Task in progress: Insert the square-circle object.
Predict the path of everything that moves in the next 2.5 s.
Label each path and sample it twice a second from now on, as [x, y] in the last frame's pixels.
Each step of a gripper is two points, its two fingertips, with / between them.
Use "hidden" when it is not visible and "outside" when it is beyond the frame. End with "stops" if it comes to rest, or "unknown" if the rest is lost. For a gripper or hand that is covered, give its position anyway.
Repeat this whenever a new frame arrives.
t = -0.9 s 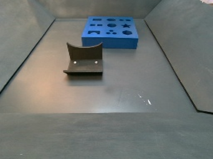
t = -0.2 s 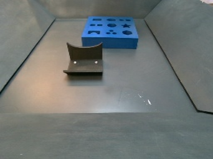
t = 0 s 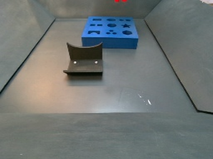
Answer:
red two-pronged square-circle peg: [120, 0] [124, 4] [128, 9] [127, 9] [125, 12] [125, 13]
robot gripper: outside outside [121, 6]/[135, 6] [120, 7]/[134, 7] [118, 12]/[132, 11] [118, 14]/[132, 13]

